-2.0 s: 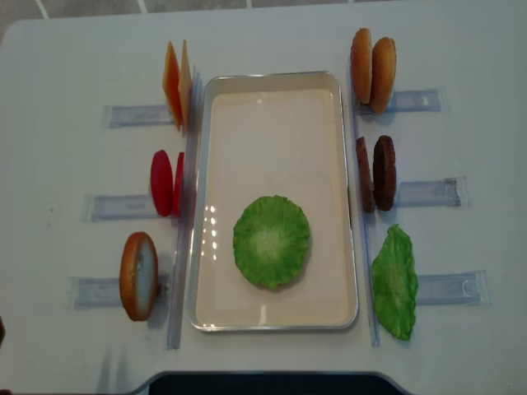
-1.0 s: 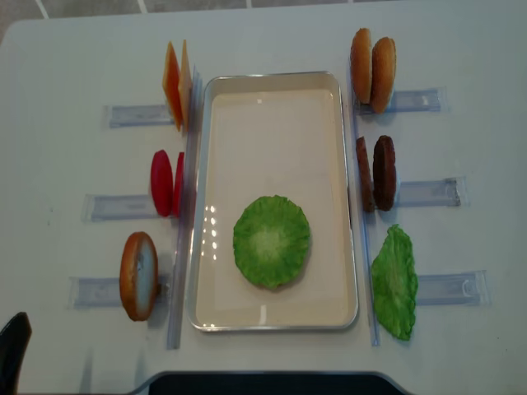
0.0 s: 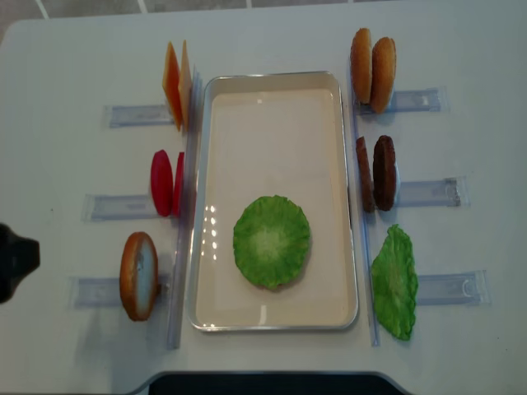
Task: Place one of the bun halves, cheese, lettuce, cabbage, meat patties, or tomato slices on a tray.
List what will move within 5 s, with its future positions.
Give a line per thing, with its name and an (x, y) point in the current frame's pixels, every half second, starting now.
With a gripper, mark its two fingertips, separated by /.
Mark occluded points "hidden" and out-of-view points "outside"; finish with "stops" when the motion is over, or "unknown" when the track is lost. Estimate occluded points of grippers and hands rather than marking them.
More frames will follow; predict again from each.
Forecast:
black robot gripper: (0, 278)/(38, 258) (19, 211)/(63, 197) (39, 144)/(88, 136) (45, 132)/(95, 126) (64, 132)/(113, 134) (122, 142)/(171, 147) (149, 159)/(197, 165) (156, 172)/(201, 179) (162, 181)/(204, 190) (163, 184)/(198, 192) (166, 184)/(187, 190)

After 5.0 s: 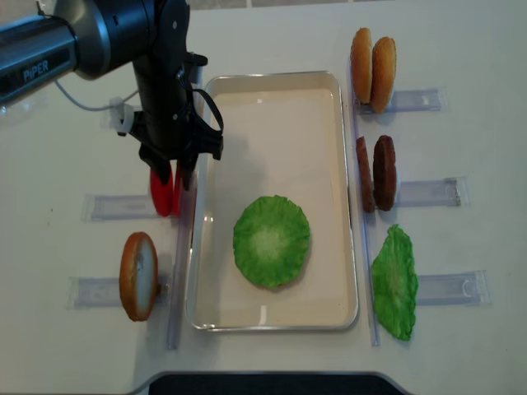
red tomato slice: (179, 184) (177, 181) (185, 160) (199, 150) (224, 173) (264, 201) (285, 224) (288, 226) (286, 231) (282, 237) (278, 244)
black robot gripper: (166, 184)/(187, 190) (170, 179)/(181, 183) (178, 162)/(186, 165) (187, 154)/(196, 156) (210, 182)/(220, 180) (249, 211)/(259, 207) (271, 232)/(281, 229) (274, 234)/(283, 231) (270, 239)/(288, 232) (255, 245)/(286, 234) (215, 236)/(257, 231)

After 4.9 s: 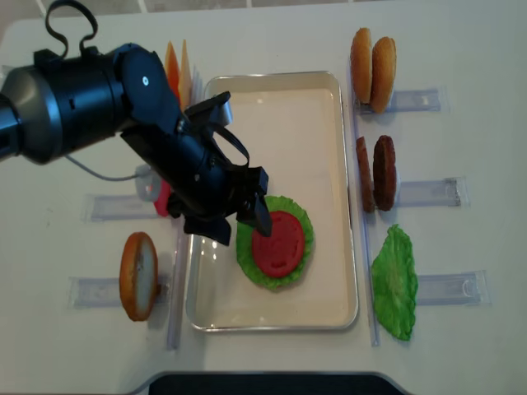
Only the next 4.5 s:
black robot gripper: (228, 245)/(269, 236) (174, 207)/(219, 213) (156, 172)/(204, 177) (79, 138)/(128, 133) (32, 127)/(81, 116) (7, 192)/(51, 181) (0, 288)/(30, 273) (0, 319)/(28, 303) (0, 326)/(32, 311) (0, 332)/(35, 318)

